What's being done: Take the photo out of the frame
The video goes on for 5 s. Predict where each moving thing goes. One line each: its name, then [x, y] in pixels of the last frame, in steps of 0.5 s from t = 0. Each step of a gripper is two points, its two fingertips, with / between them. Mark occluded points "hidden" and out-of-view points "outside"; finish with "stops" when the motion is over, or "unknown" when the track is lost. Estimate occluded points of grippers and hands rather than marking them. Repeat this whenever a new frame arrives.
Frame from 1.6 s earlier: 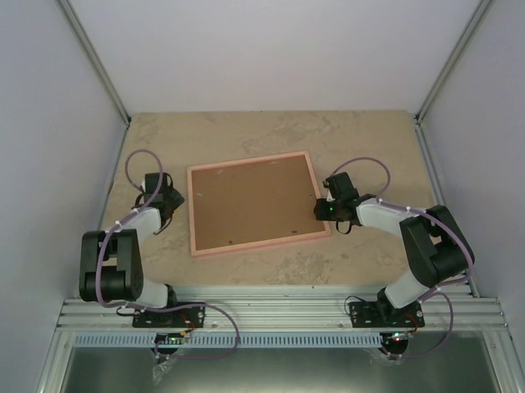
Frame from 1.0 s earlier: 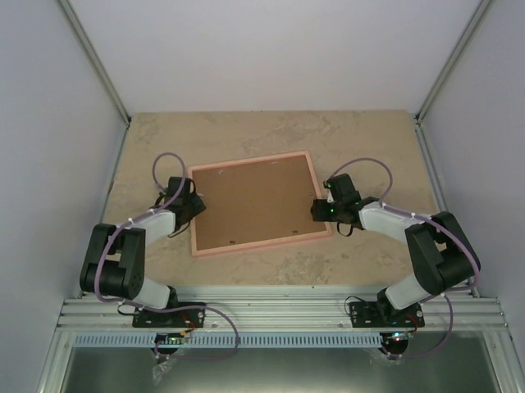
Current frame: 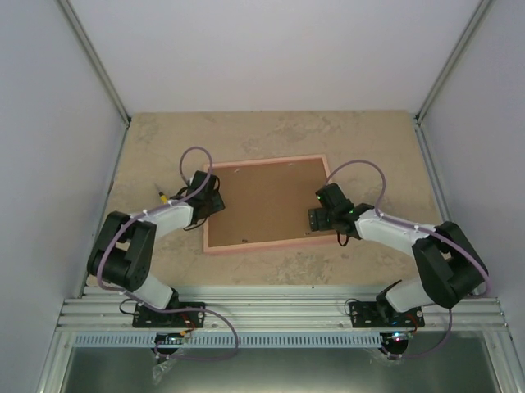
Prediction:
pink picture frame: [268, 201] [272, 202] [276, 202] [276, 202] [274, 202] [272, 202] [271, 199] [272, 196] [276, 193] [274, 185] [242, 155]
brown backing board: [268, 201] [272, 202] [276, 202] [276, 202] [274, 202] [272, 202] [271, 199] [272, 196] [276, 193] [274, 185] hidden
robot's left gripper: [204, 205]/[219, 199] [209, 205]/[226, 199] [208, 220]/[220, 215] [213, 220]/[217, 218] [211, 221]/[215, 220] [209, 221]/[213, 220] [209, 219]/[213, 217] [210, 218]/[214, 217] [206, 207]/[215, 203] [176, 188]/[189, 179] [166, 194]/[178, 184]
robot's right gripper: [312, 217]/[340, 213] [308, 207]/[337, 204] [277, 232]/[301, 215] [267, 255]/[282, 228] [270, 261]/[280, 232] [268, 253]/[274, 228] [267, 241]/[272, 221] [271, 237]/[272, 230] [273, 232]/[274, 226] [270, 219]/[272, 213] [256, 193]/[262, 187]

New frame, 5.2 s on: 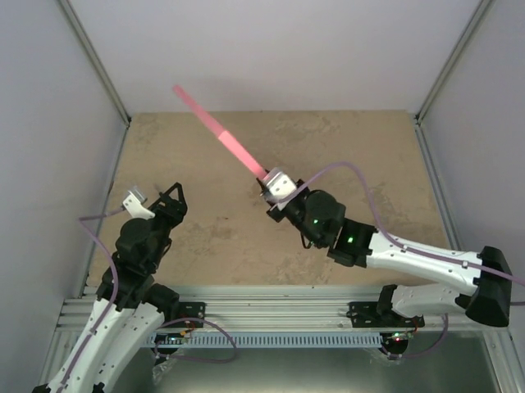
pink picture frame: [227, 141] [282, 147] [295, 183] [281, 193] [253, 200] [237, 205] [237, 206] [237, 206] [237, 206] [243, 212] [245, 213]
sunset photo: hidden [281, 148] [294, 186] [281, 195] [251, 201] [238, 205] [238, 206] [238, 206] [238, 206] [243, 213] [245, 214]
white mat border: hidden [281, 148] [294, 186] [281, 195] [251, 201] [238, 205] [238, 207] [238, 207] [238, 207] [243, 213] [244, 214]
robot's left gripper: [167, 195]/[179, 185] [173, 196]/[185, 186] [177, 195]/[189, 185] [183, 196]/[196, 186] [190, 198]/[204, 188] [194, 201]/[210, 191] [182, 202]/[200, 191] [173, 211]/[193, 199] [178, 213]/[199, 201] [181, 213]/[200, 202] [186, 217]/[203, 207]
robot's right gripper: [259, 177]/[265, 171] [310, 152]/[315, 152] [334, 189]/[335, 193] [325, 198]/[327, 202] [294, 191]/[297, 194] [279, 195]/[285, 198] [288, 191]/[301, 194] [278, 203]/[294, 202] [282, 198]/[293, 196] [284, 189]/[289, 188] [285, 193]/[293, 191]

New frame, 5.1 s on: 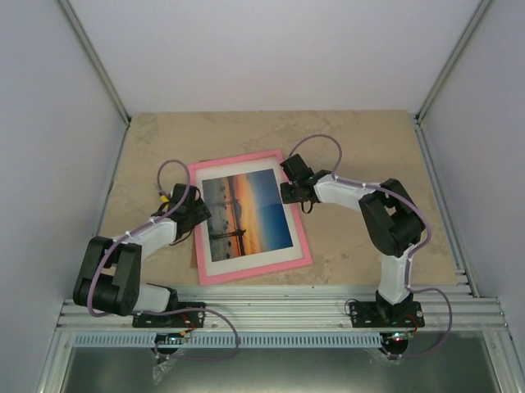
pink picture frame: [245, 213] [247, 214] [246, 212] [250, 204] [285, 196] [326, 189] [340, 190] [352, 205] [354, 206] [355, 206] [359, 206]
robot's left gripper: [187, 217]/[204, 208] [192, 216]/[199, 212] [192, 213]/[198, 210] [195, 207]/[201, 204] [233, 197]/[239, 195] [275, 191]/[280, 189] [291, 190]/[296, 188] [302, 199]/[307, 197] [303, 198]/[312, 194] [288, 191]/[298, 185] [233, 197]/[247, 187]
robot's right gripper: [286, 194]/[294, 192] [286, 195]/[292, 195] [286, 194]/[292, 193] [290, 185]/[296, 184] [329, 177]/[334, 176] [366, 170]/[372, 170] [378, 170]/[384, 169] [374, 163]/[394, 164] [348, 163]/[374, 162] [312, 179]/[336, 174] [302, 204]/[325, 197]

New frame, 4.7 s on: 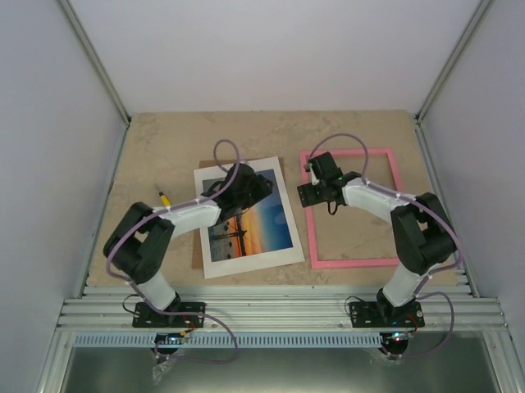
pink picture frame: [355, 206] [363, 205] [371, 204] [373, 204] stops
sunset photo: [246, 214] [246, 214] [246, 214] [252, 212] [261, 209] stops
white mat border: [245, 215] [245, 215] [245, 215] [252, 213] [261, 210] [264, 209] [264, 209] [264, 209] [265, 209] [266, 209] [273, 208]
brown backing board: [242, 211] [242, 211] [242, 211] [249, 209] [260, 206] stops
robot's left gripper: [260, 191]/[272, 183] [209, 205]/[225, 192] [188, 223]/[208, 208] [196, 221]/[216, 206] [216, 217]/[234, 204] [209, 222]/[228, 208] [215, 230]/[232, 218] [216, 234]/[232, 223] [222, 236]/[236, 226] [224, 235]/[237, 226] [230, 235]/[242, 227]
robot's right gripper: [301, 195]/[325, 189] [306, 203]/[330, 197] [321, 199]/[347, 197] [297, 198]/[324, 189] [270, 221]/[292, 202] [252, 252]/[266, 225] [261, 234]/[280, 211] [268, 221]/[291, 201] [268, 222]/[290, 201] [267, 224]/[288, 203] [260, 230]/[280, 207]

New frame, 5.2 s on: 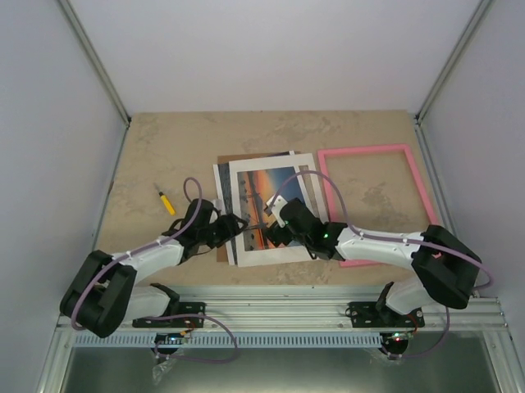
robot's left gripper: [235, 232]/[247, 224] [243, 229]/[257, 221] [228, 231]/[243, 221] [223, 252]/[237, 240] [228, 248]/[238, 237] [229, 247]/[238, 235] [227, 246]/[234, 232] [231, 241]/[239, 228] [231, 232]/[238, 220] [237, 223]/[243, 213] [235, 215]/[239, 208]
robot's right gripper: [264, 226]/[285, 204] [273, 215]/[298, 197] stops

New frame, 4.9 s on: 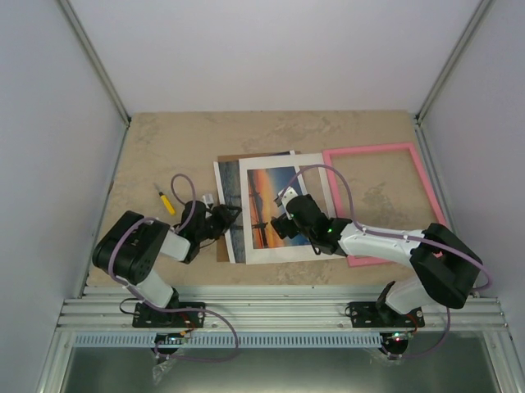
sunset photo: [266, 205] [266, 204] [248, 199] [211, 185] [181, 157] [191, 152] [202, 158] [206, 160] [212, 164] [214, 167] [221, 171]
robot's left gripper: [236, 216]/[240, 208] [235, 211]/[235, 211] [222, 202]/[222, 202] [192, 192]/[192, 192] [173, 167]/[173, 167] [176, 165]/[176, 165] [189, 172]/[189, 172] [193, 176]/[193, 176] [198, 180]/[198, 180] [199, 185]/[199, 185] [194, 195]/[194, 191]
robot's right gripper: [273, 218]/[297, 200] [271, 219]/[295, 201] [271, 220]/[295, 202] [270, 219]/[294, 201] [267, 210]/[293, 195] [265, 193]/[283, 186] [261, 201]/[273, 208] [258, 200]/[265, 211] [254, 196]/[259, 207] [255, 196]/[256, 200] [257, 200]/[257, 200]

